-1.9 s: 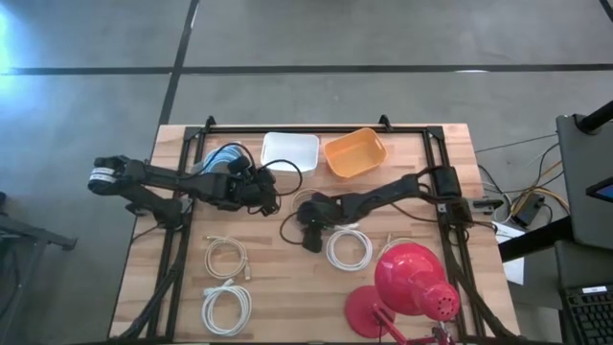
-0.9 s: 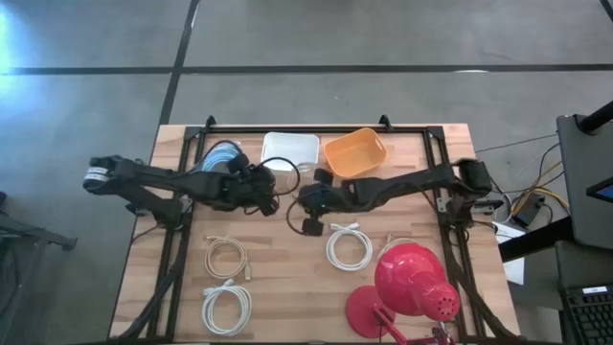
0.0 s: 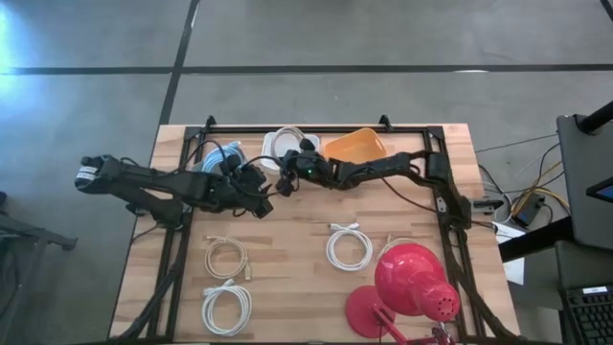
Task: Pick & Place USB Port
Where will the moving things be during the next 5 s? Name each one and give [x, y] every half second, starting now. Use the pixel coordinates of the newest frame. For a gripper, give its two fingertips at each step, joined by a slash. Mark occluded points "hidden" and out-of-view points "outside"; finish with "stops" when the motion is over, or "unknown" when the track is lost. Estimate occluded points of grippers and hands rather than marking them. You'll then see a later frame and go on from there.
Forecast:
coiled beige cable: [226, 258] [226, 258] [226, 258] [226, 258] [226, 258] [226, 258] [226, 258] [229, 249] [248, 233] [277, 196] [292, 157]
robot's left gripper: [262, 171]/[270, 183] [262, 171]/[270, 183] [262, 171]/[271, 183] [263, 172]/[271, 184] [262, 209]/[267, 221] [241, 256]/[247, 264] [242, 258]/[249, 266] [245, 257]/[251, 264] [266, 254]/[267, 256] [291, 206]/[292, 209] [295, 148]/[296, 150]
robot's right gripper: [276, 161]/[277, 160] [271, 162]/[272, 160] [277, 161]/[282, 156] [278, 162]/[283, 155] [303, 171]/[306, 164] [328, 176]/[331, 171] stops

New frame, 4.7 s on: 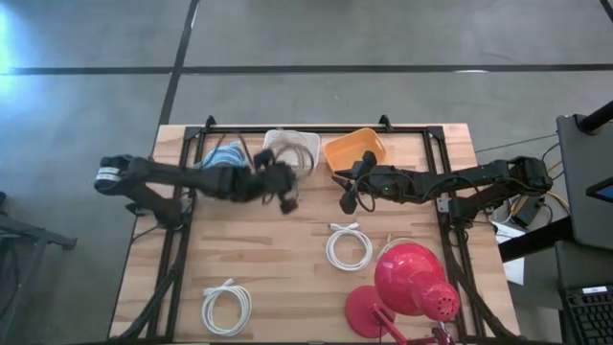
coiled beige cable: [290, 168] [293, 149] [284, 150] [282, 150] [280, 149] [279, 150] [277, 148] stops
robot's left gripper: [296, 176]/[297, 178] [304, 160]/[305, 161] [302, 162]/[303, 163] [298, 168]/[299, 169] [298, 152]/[301, 155] [293, 158]/[297, 161] [296, 153]/[299, 156] [287, 149]/[291, 154] [285, 142]/[292, 149] [286, 148]/[292, 156] [286, 175]/[291, 184]
robot's right gripper: [333, 177]/[335, 174] [333, 177]/[335, 174] [333, 177]/[335, 174] [333, 177]/[335, 174] [333, 177]/[335, 174] [333, 177]/[335, 174] [333, 177]/[335, 174] [333, 177]/[335, 174] [334, 194]/[335, 191] [335, 203]/[336, 197] [347, 223]/[349, 214]

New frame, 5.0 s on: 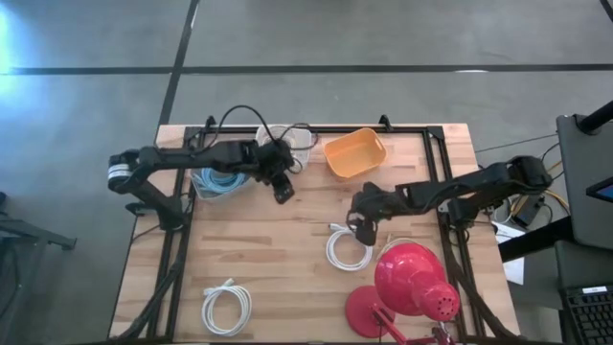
coiled white cable: [349, 248] [348, 248] [348, 247] [347, 205] [351, 151] [351, 146] [351, 150] [354, 149] [355, 148] stops
robot's left gripper: [286, 175]/[291, 184] [291, 191]/[295, 202] [291, 190]/[294, 201] [291, 190]/[295, 201] [291, 189]/[295, 199] [291, 189]/[295, 199] [291, 188]/[295, 199] [292, 196]/[295, 207] [287, 208]/[291, 219] [267, 248]/[269, 259] [232, 284]/[236, 295]
robot's right gripper: [347, 223]/[349, 214] [349, 236]/[350, 227] [348, 235]/[348, 230] [350, 191]/[351, 189] [363, 137]/[366, 135] [365, 136]/[367, 134] [362, 142]/[368, 138] [361, 140]/[370, 134] [344, 154]/[351, 146] [335, 166]/[342, 157] [333, 172]/[340, 163]

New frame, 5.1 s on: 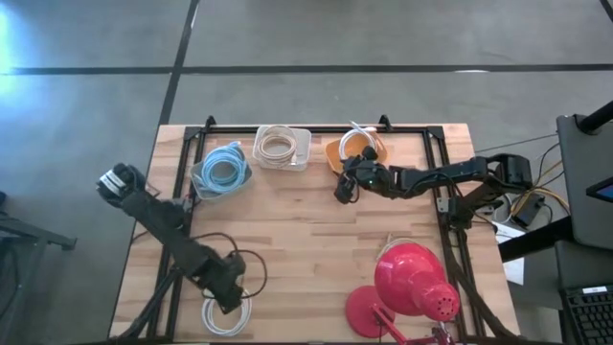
coiled white cable: [226, 309] [228, 305] [235, 286] [249, 258] [272, 224] [294, 189] [296, 187] [300, 184] [302, 184] stops
robot's left gripper: [226, 286]/[231, 297] [220, 285]/[225, 295] [223, 278]/[226, 284] [249, 232]/[251, 234] [273, 176]/[276, 178] [280, 170]/[283, 172] [282, 169]/[285, 171] [283, 169]/[287, 171] [285, 173]/[289, 176] [286, 174]/[290, 177] [289, 176]/[293, 181]
robot's right gripper: [333, 172]/[340, 163] [333, 172]/[340, 163] [332, 173]/[338, 164] [318, 195]/[319, 184] [315, 199]/[316, 188] [315, 196]/[317, 185] [314, 199]/[315, 188] [315, 188]/[317, 181] [317, 188]/[317, 186] stops

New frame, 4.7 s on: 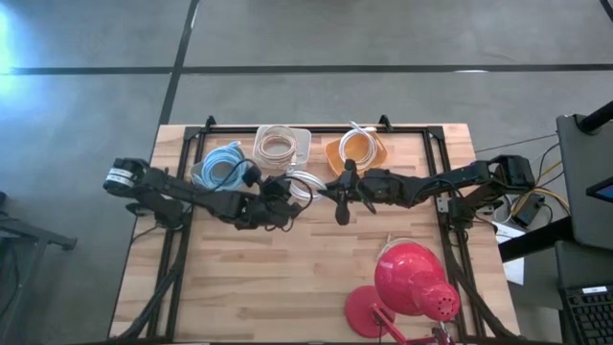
coiled white cable: [304, 186] [306, 185] [328, 169] [346, 155] [348, 156] [346, 157] [349, 155] stops
robot's right gripper: [318, 189]/[318, 187] [319, 189]/[320, 187] [332, 177]/[332, 175] [353, 164]/[353, 162] [358, 162]/[358, 161] [351, 163]/[352, 161] [353, 161]/[356, 157] [364, 155]/[370, 146] [377, 189]/[381, 179] [387, 225]/[388, 214] [399, 241]/[403, 231]

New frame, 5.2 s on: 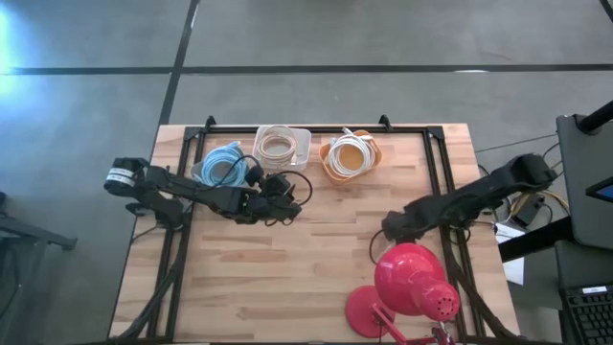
coiled beige cable: [398, 257] [397, 257] [396, 257] [389, 254] [379, 249] [355, 227] [333, 190] [319, 171] [303, 162] [287, 152] [274, 144]
robot's left gripper: [286, 176]/[294, 184] [286, 176]/[294, 184] [286, 176]/[294, 184] [286, 176]/[294, 184] [286, 176]/[294, 184] [285, 174]/[293, 182] [288, 161]/[288, 162] [277, 147]/[277, 147] [268, 131]/[268, 131] [254, 134]/[254, 134] [253, 141]/[253, 141]
robot's right gripper: [403, 245]/[406, 234] [402, 246]/[404, 237] [405, 247]/[408, 238] [398, 251]/[401, 242] [387, 245]/[388, 244] [361, 215]/[362, 214] [345, 172]/[346, 170] [336, 157]/[337, 155] [308, 141]/[309, 139] [295, 129]/[296, 128] [290, 137]/[292, 135]

